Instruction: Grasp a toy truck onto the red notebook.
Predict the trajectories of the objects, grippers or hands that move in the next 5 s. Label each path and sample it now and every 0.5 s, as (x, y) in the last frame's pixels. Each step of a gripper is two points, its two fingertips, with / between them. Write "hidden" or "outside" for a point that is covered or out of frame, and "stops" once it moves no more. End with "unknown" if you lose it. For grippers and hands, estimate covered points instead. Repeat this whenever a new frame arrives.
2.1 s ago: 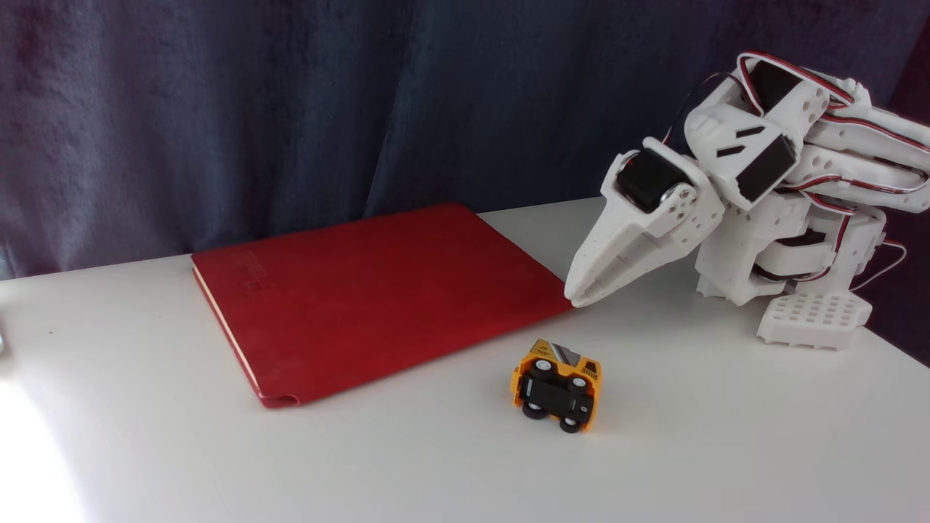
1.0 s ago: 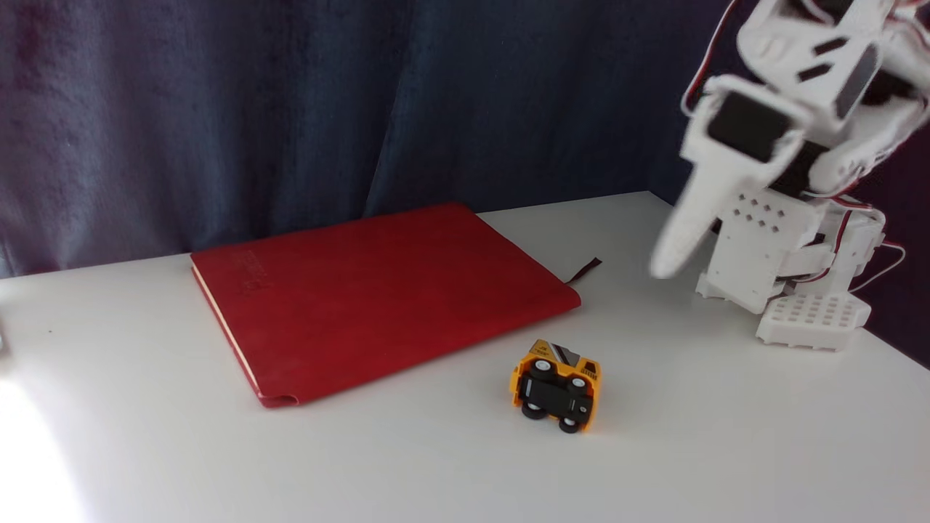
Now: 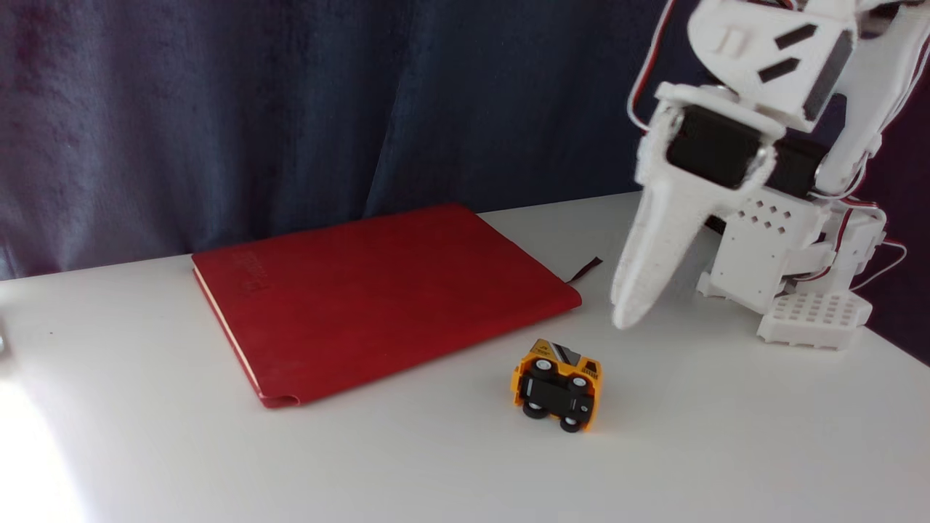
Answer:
yellow toy truck: (557, 385) (557, 385) (557, 385) (557, 385) (557, 385) (557, 385) (558, 319) (559, 253) (437, 229) (447, 243) (458, 256)
gripper: (614, 311)/(616, 321) (528, 290)/(497, 288) (591, 335)/(559, 360) (588, 336)/(562, 377) (585, 366)/(564, 408) (577, 374)/(562, 405) (563, 366)/(556, 379) (569, 261)/(563, 269) (438, 236)/(426, 243) (458, 250)/(447, 260) (473, 260)/(460, 277)

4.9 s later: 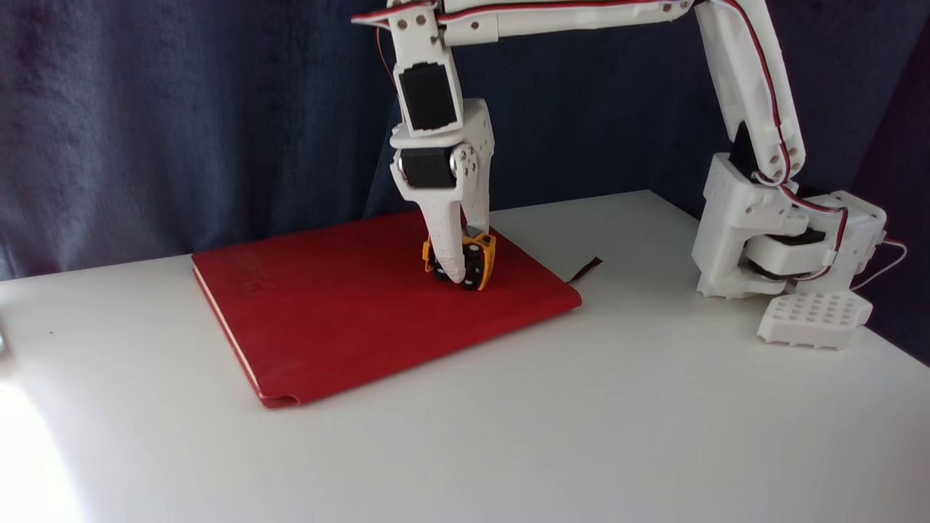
gripper: (472, 261)/(459, 278) (487, 225)/(476, 240) (593, 197)/(593, 197) (584, 263)/(584, 263) (576, 274)/(576, 274) (584, 304)/(581, 302) (594, 315)/(594, 315) stops

